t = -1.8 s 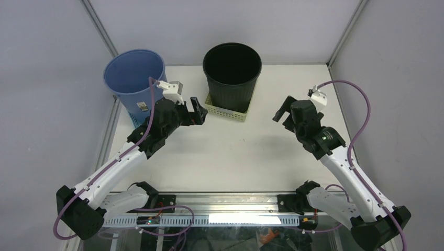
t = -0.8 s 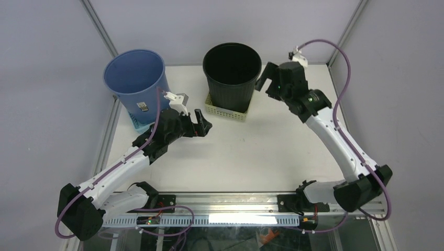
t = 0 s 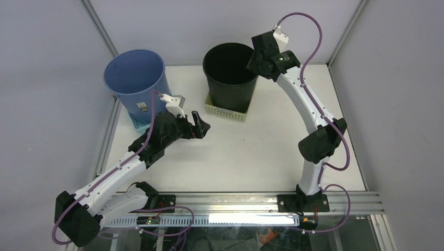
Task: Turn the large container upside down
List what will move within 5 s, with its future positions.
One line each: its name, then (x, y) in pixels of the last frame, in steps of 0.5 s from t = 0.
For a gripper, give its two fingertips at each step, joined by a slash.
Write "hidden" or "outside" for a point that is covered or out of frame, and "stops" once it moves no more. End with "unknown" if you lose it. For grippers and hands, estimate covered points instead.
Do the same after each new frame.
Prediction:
black ribbed bin: (232, 76) (229, 76) (233, 50) (299, 71) (289, 101) (285, 112) (285, 112) (265, 117) (228, 128) (213, 139) (216, 143)
pale green basket: (232, 92) (232, 92) (230, 92) (230, 92) (230, 92) (230, 92) (230, 92) (227, 90) (224, 87) stops
robot's left gripper: (192, 124)/(209, 125) (193, 125)/(210, 126) (192, 126)/(209, 127) (207, 117)/(225, 119) (226, 115)/(244, 118) (208, 100)/(226, 98) (186, 98)/(205, 94) (175, 99)/(195, 95) (155, 66)/(176, 59) (164, 81)/(184, 75) (174, 114)/(192, 108)
robot's right gripper: (254, 66)/(263, 71) (257, 72)/(258, 72) (266, 50)/(266, 50) (331, 78)/(331, 78) (316, 105)/(332, 121) (299, 72)/(323, 78) (247, 114)/(262, 110) (256, 112)/(257, 112) (223, 104)/(223, 104) (230, 124)/(231, 124) (244, 131)/(254, 135)

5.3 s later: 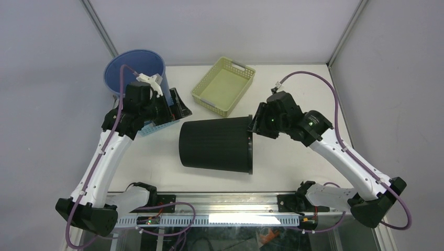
black ribbed bin: (217, 144) (218, 144) (219, 144) (223, 142) (227, 139) (228, 138) (231, 136) (236, 132) (243, 136) (249, 143) (243, 136)
robot's left gripper: (173, 118)/(191, 112) (176, 136)/(193, 127) (184, 133)/(199, 124) (187, 127)/(201, 117) (192, 115)/(204, 107) (195, 111)/(205, 104) (197, 106)/(207, 100) (197, 101)/(206, 95) (197, 101)/(206, 95) (197, 102)/(206, 96) (192, 120)/(204, 114)
robot's right gripper: (249, 128)/(257, 131) (251, 128)/(257, 129) (251, 128)/(255, 129) (254, 126)/(258, 128) (261, 126)/(263, 127) (263, 126)/(264, 127) (267, 127)/(269, 128) (272, 127)/(274, 128) (274, 134)/(275, 136) (273, 160)/(277, 164) (273, 150)/(279, 156)

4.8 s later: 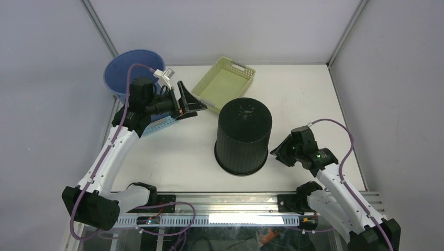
black ribbed bin: (243, 137) (244, 136) (271, 116) (303, 90) (304, 88) (317, 73) (321, 69) stops
pale green basket: (223, 86) (223, 86) (223, 86) (223, 86) (223, 86) (223, 86) (223, 86) (224, 87) (242, 93) (277, 111) (282, 129)
robot's left gripper: (197, 113)/(207, 106) (194, 140)/(209, 140) (239, 126)/(256, 129) (249, 112)/(266, 115) (217, 117)/(235, 119) (216, 118)/(234, 120) (218, 93)/(236, 97) (230, 103)/(240, 108) (246, 108)/(246, 108) (273, 111)/(274, 111) (271, 125)/(272, 124)
robot's right gripper: (271, 152)/(276, 157) (281, 133)/(295, 144) (300, 112)/(318, 122) (288, 120)/(305, 127) (262, 108)/(276, 115) (279, 89)/(292, 98) (281, 115)/(297, 123) (285, 128)/(302, 137) (290, 124)/(307, 134) (304, 93)/(324, 102) (302, 105)/(322, 113)

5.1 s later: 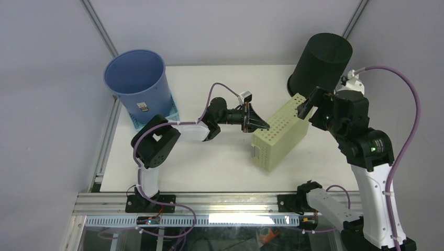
pale green basket: (281, 132) (272, 130) (271, 133) (270, 135) (272, 138) (304, 145) (312, 146) (326, 148) stops
large blue bucket: (139, 86) (139, 86) (139, 86) (139, 86) (139, 86) (139, 86) (139, 86) (139, 86) (139, 86) (137, 87) (149, 89)
light blue basket: (148, 108) (148, 108) (148, 108) (148, 108) (148, 108) (148, 108) (148, 108) (148, 108) (148, 108) (148, 108) (161, 109)
robot's left gripper: (270, 127)/(270, 126) (252, 123)/(252, 121) (238, 133)/(248, 128) (220, 115)/(237, 116) (191, 100)/(210, 97) (193, 105)/(212, 102) (196, 106)/(215, 103) (198, 89)/(217, 88) (155, 55)/(180, 51) (154, 72)/(163, 71) (171, 73)/(171, 73)
robot's right gripper: (300, 106)/(320, 115) (280, 133)/(297, 142) (278, 130)/(293, 139) (266, 124)/(281, 132) (232, 111)/(247, 118) (270, 120)/(286, 128) (255, 147)/(272, 149) (282, 134)/(300, 140) (251, 129)/(268, 134) (251, 132)/(268, 137) (246, 132)/(263, 137)

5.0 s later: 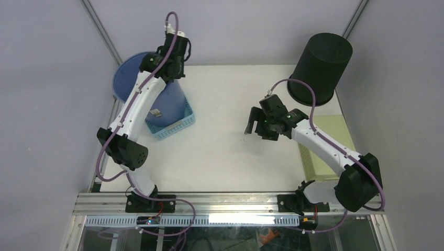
large blue bucket: (150, 89) (152, 65) (218, 78) (260, 126) stops
light blue basket: (162, 110) (181, 104) stops
robot's left gripper: (173, 73)/(174, 73) (177, 53)/(178, 53) (225, 65)/(226, 65) (256, 101)/(256, 101) (246, 101)/(252, 100) (241, 100)/(248, 101) (243, 100)/(245, 100) stops
robot's right gripper: (246, 132)/(262, 137) (234, 135)/(250, 140) (279, 96)/(298, 105) (307, 104)/(327, 114) (283, 125)/(303, 133) (292, 135)/(311, 145) (289, 148)/(305, 160) (276, 147)/(286, 159) (276, 146)/(289, 157) (276, 144)/(289, 156) (277, 144)/(291, 153)

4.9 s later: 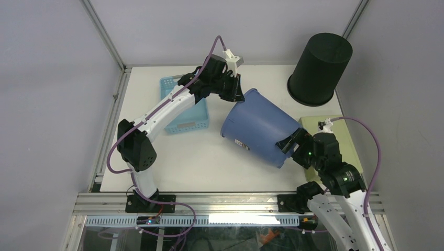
large blue bucket: (262, 128) (260, 127) (261, 128) (261, 128) (261, 128) (261, 128) (256, 124) (250, 113) (252, 111) (258, 114) (260, 114)
robot's left gripper: (242, 99)/(244, 100) (241, 96)/(242, 96) (244, 96)/(245, 96) (244, 96)/(245, 96) (244, 96)/(246, 96) (244, 96)/(246, 96) (240, 90)/(242, 91) (239, 79)/(240, 80) (228, 81)/(229, 81) (240, 99)/(241, 99) (226, 73)/(240, 73)
robot's right gripper: (277, 143)/(291, 153) (276, 139)/(290, 148) (282, 132)/(296, 142) (275, 146)/(288, 157) (274, 144)/(288, 155) (274, 144)/(288, 155) (268, 138)/(281, 147) (262, 122)/(273, 131) (249, 81)/(258, 89) (242, 74)/(253, 83) (257, 114)/(270, 112)

